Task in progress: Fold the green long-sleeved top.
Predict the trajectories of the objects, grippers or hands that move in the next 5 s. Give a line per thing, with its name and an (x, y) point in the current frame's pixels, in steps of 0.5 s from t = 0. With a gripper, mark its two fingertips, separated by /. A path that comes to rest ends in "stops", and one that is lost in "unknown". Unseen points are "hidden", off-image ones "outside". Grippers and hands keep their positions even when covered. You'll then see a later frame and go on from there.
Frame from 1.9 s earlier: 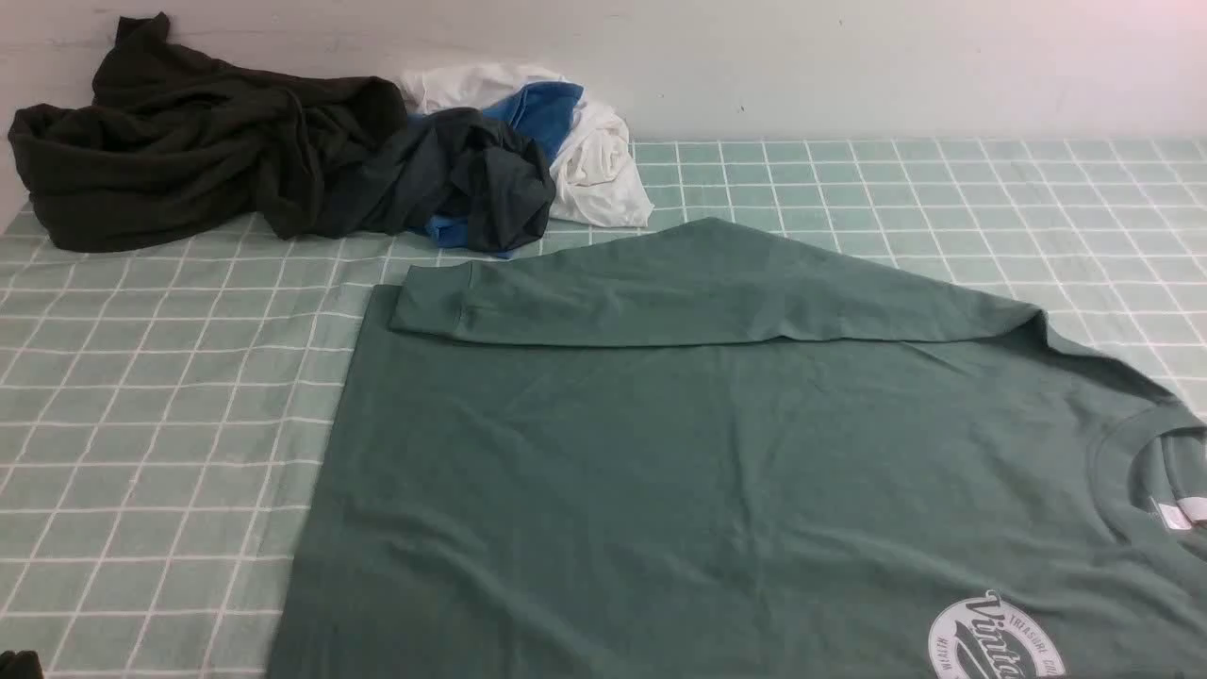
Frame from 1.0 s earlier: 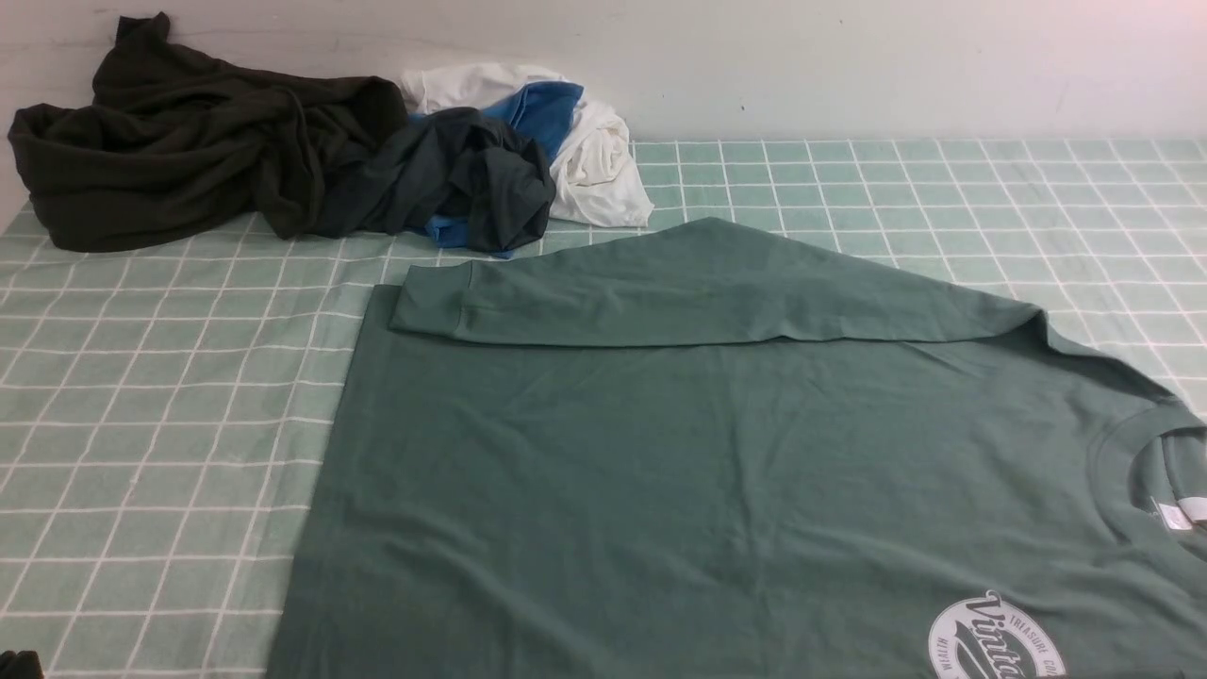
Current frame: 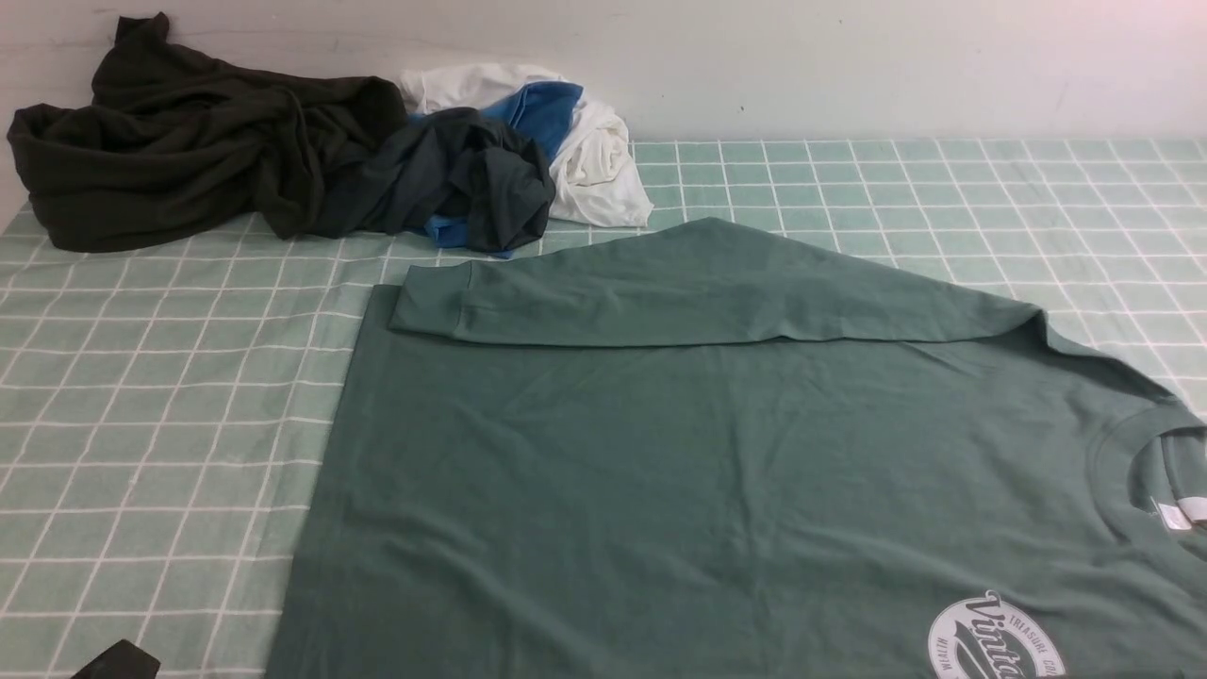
robot's left gripper: (135, 663)/(135, 663) (85, 593)/(85, 593) (89, 558)/(89, 558) outside outside (451, 533)/(452, 534) (478, 398)/(481, 401) (417, 319)/(463, 347) (410, 300)/(458, 306) (439, 298)/(443, 298) (440, 218)/(444, 219)
robot's right gripper: outside outside outside outside (1110, 656)/(1110, 656) (1111, 576)/(1111, 576) (1131, 563)/(1131, 563) (1104, 497)/(1104, 497) (998, 426)/(998, 426) (983, 448)/(983, 448) (1034, 413)/(1034, 413)

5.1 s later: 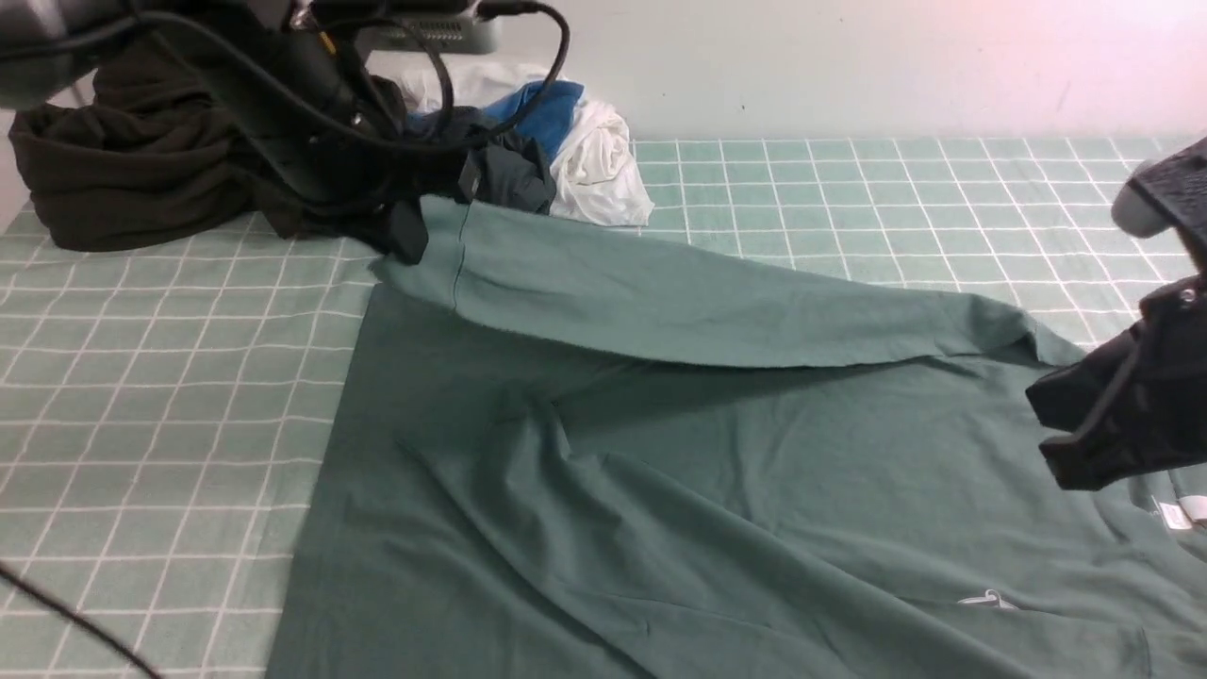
green long-sleeved top: (724, 479) (727, 489) (730, 499) (728, 507) (720, 509) (712, 512) (709, 513) (709, 513) (701, 480) (690, 438) (712, 397)
robot's left gripper: (419, 257)/(423, 258) (318, 600)/(353, 605) outside outside outside outside outside outside outside (240, 417)/(242, 419) (353, 263)/(355, 265)
robot's right gripper: (1044, 402)/(1044, 402) (1009, 416)/(1009, 416) (1026, 593)/(1026, 593) (1024, 593)/(1024, 593) (1023, 591)/(1023, 591) (1048, 675)/(1048, 674) outside outside outside (963, 343)/(964, 339) (890, 255)/(891, 252)

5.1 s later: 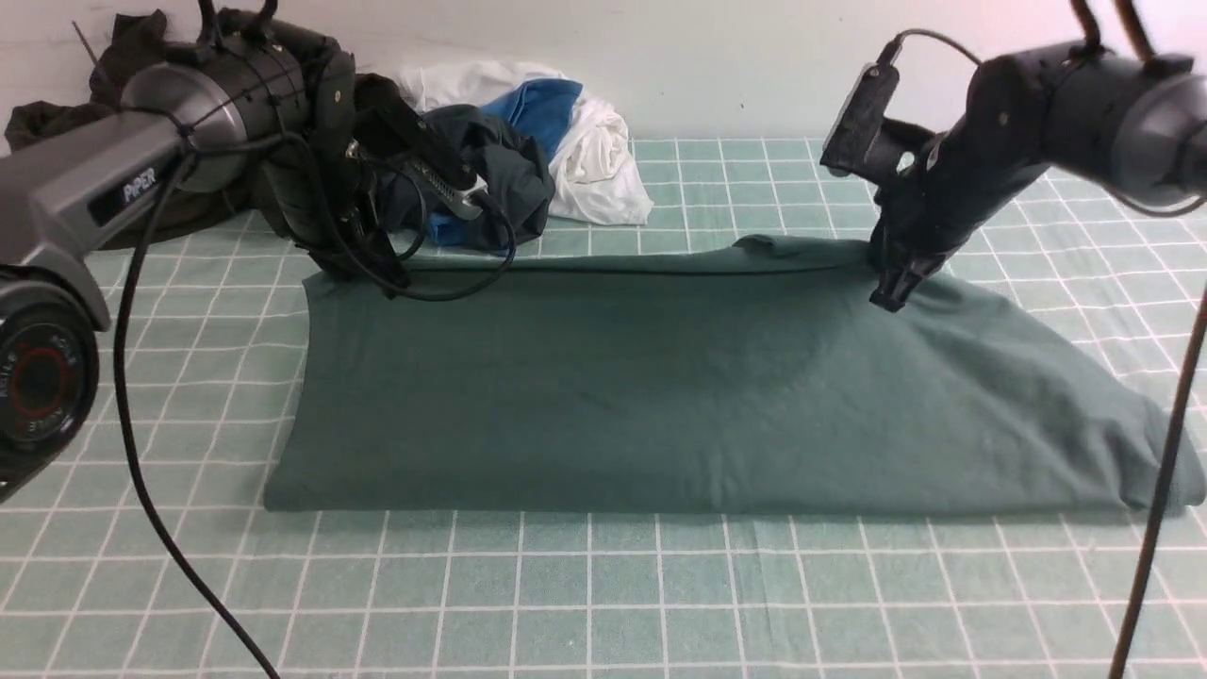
green long-sleeved top: (719, 389) (717, 398) (717, 400) (717, 400) (736, 394) (703, 395) (628, 404) stops
robot's left gripper: (359, 265)/(363, 269) (302, 232)/(350, 260) (324, 209)/(327, 211) (362, 217)/(362, 217) (333, 128)/(333, 128) outside outside outside outside stops
robot's right gripper: (882, 266)/(884, 263) (909, 243)/(954, 222) (1095, 369)/(1147, 363) (1108, 464)/(1177, 475) (1152, 441)/(1158, 441) (1096, 101)/(1104, 100) (489, 322)/(496, 318) (440, 347)/(504, 321) (793, 303)/(795, 301) outside outside

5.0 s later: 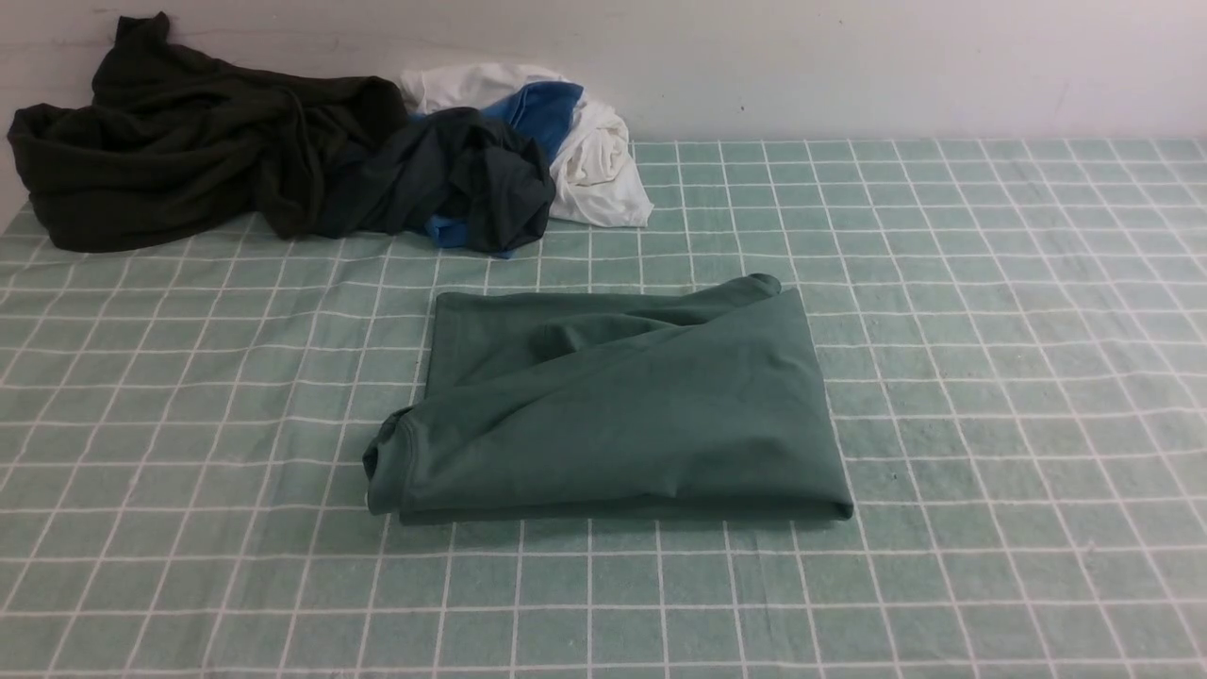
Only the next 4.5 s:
robot's left gripper: outside outside outside outside outside outside outside (11, 677)/(11, 677) stops
robot's right gripper: outside (1178, 515)/(1178, 515) outside outside stops

